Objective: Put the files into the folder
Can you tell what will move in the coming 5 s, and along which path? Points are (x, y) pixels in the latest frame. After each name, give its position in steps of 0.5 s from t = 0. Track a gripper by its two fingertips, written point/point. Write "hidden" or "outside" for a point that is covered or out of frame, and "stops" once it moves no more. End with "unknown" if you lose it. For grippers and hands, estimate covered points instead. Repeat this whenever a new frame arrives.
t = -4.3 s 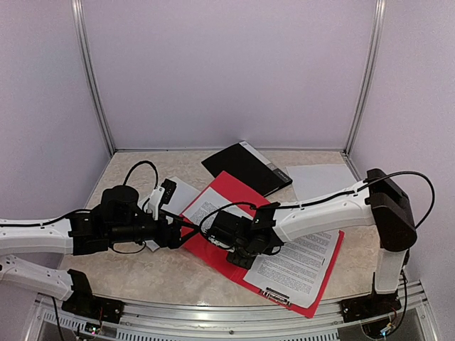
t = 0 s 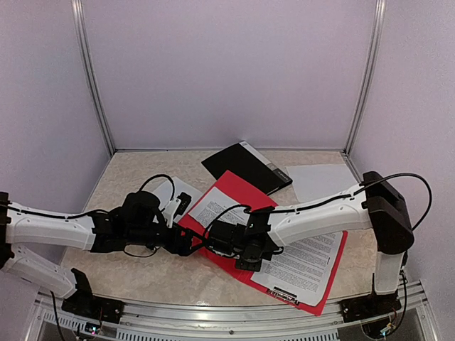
red folder: (262, 238) (263, 238) (264, 237) (265, 237) (266, 237) (267, 237) (268, 236) (269, 236) stops
small printed sheet: (225, 217) (226, 217) (227, 217) (228, 217) (229, 217) (230, 217) (231, 217) (232, 216) stops
left gripper: (205, 239)/(204, 244) (206, 240)/(205, 244) (207, 240)/(206, 245) (208, 240)/(208, 245) (209, 240)/(209, 245) (210, 240)/(210, 245) (211, 240)/(211, 245) (212, 240)/(212, 245) stops
right gripper: (237, 267)/(258, 271) (239, 266)/(260, 269) (241, 264)/(261, 268) (242, 262)/(263, 266) (244, 261)/(265, 265) (246, 259)/(266, 263) (248, 258)/(268, 262) (250, 256)/(270, 260) (252, 254)/(271, 259) (254, 253)/(273, 257) (256, 251)/(275, 255)

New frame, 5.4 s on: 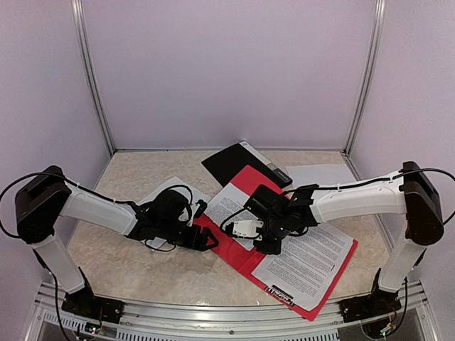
right gripper: (257, 250)/(276, 254) (256, 248)/(274, 253) (256, 246)/(273, 251) (255, 244)/(272, 249) (254, 242)/(270, 248) (253, 240)/(269, 246) (252, 239)/(267, 244) (251, 237)/(266, 243) (250, 235)/(265, 241) (251, 233)/(266, 240) (253, 231)/(268, 238)

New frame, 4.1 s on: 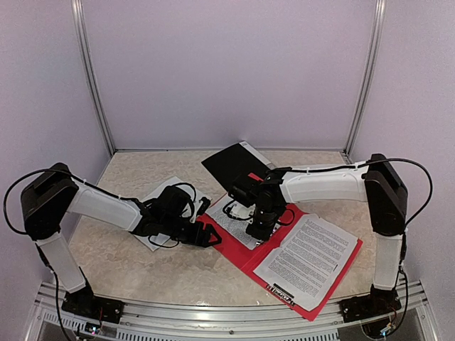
left gripper: (220, 238)/(220, 242) (220, 238)/(221, 242) (222, 238)/(223, 242) (223, 237)/(223, 241) (224, 234)/(223, 237) (221, 228)/(221, 232) stops
right gripper: (250, 234)/(264, 241) (252, 232)/(266, 239) (254, 231)/(268, 237) (255, 230)/(269, 237) (255, 230)/(269, 237) (255, 230)/(269, 237) (256, 230)/(269, 236) (256, 229)/(269, 236) (256, 229)/(270, 236) (258, 230)/(270, 237) (262, 232)/(272, 238)

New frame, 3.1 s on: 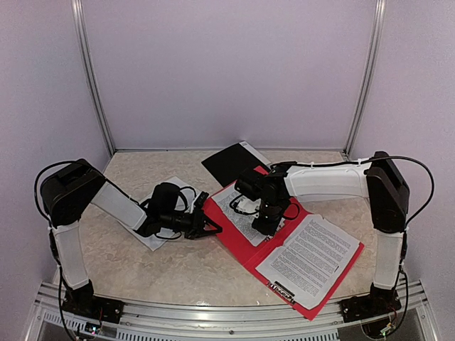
right gripper: (256, 229)/(269, 236) (256, 229)/(269, 236) (256, 229)/(270, 236) (258, 230)/(270, 237) (263, 233)/(274, 237) (266, 225)/(277, 230) (269, 223)/(281, 228) (273, 225)/(284, 229) (273, 226)/(285, 230) stops

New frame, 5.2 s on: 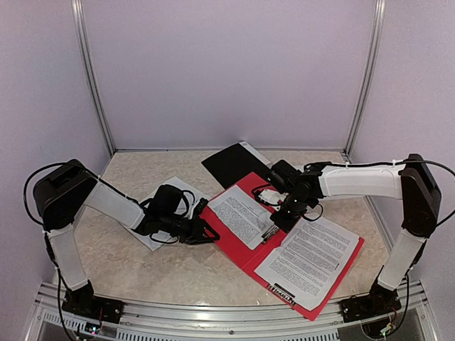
red folder: (277, 238) (277, 238) (277, 238) (274, 236) (274, 236) (274, 236) (274, 236) (274, 235) (273, 233) (270, 232) (268, 232)
small printed sheet: (241, 217) (240, 218) (240, 218) (239, 218) (238, 217) (237, 217) (237, 217) (237, 217) (236, 216) (233, 215) (231, 215)
large printed sheets: (308, 260) (308, 258) (309, 258) (307, 255) (306, 254) (306, 254) (306, 253) (306, 252) (305, 250) (303, 249) (301, 250)
left gripper: (219, 236)/(218, 239) (217, 234)/(217, 238) (227, 232)/(225, 236) (245, 237)/(242, 242) (261, 238)/(255, 244) (267, 239)/(261, 244) (270, 239)/(265, 245) (272, 231)/(267, 241) (271, 227)/(266, 239) (269, 223)/(263, 237) (266, 222)/(260, 236)
right gripper: (274, 224)/(287, 233) (274, 224)/(287, 233) (274, 223)/(287, 231) (275, 221)/(286, 228) (275, 220)/(286, 227) (275, 219)/(286, 226) (274, 219)/(286, 226) (274, 218)/(286, 225) (273, 216)/(284, 223) (269, 215)/(280, 222) (267, 215)/(277, 221)

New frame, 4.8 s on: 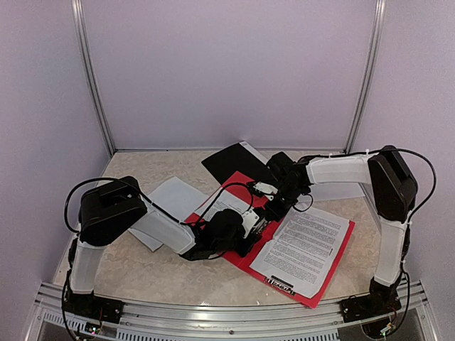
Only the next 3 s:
small printed sheet: (231, 215) (230, 215) (231, 214) (234, 212) (237, 210) (237, 205) (237, 206)
large printed sheets: (301, 249) (300, 250) (298, 253) (296, 255) (294, 258) (292, 260) (291, 261)
left gripper: (267, 222)/(260, 237) (265, 222)/(259, 236) (264, 222)/(258, 234) (262, 224)/(257, 234) (260, 227)/(255, 234) (255, 234)/(251, 240) (251, 235)/(244, 272)
right gripper: (267, 215)/(277, 221) (267, 215)/(277, 222) (267, 217)/(277, 223) (268, 219)/(278, 224) (269, 221)/(280, 224) (281, 213)/(290, 217) (306, 220)/(316, 221)

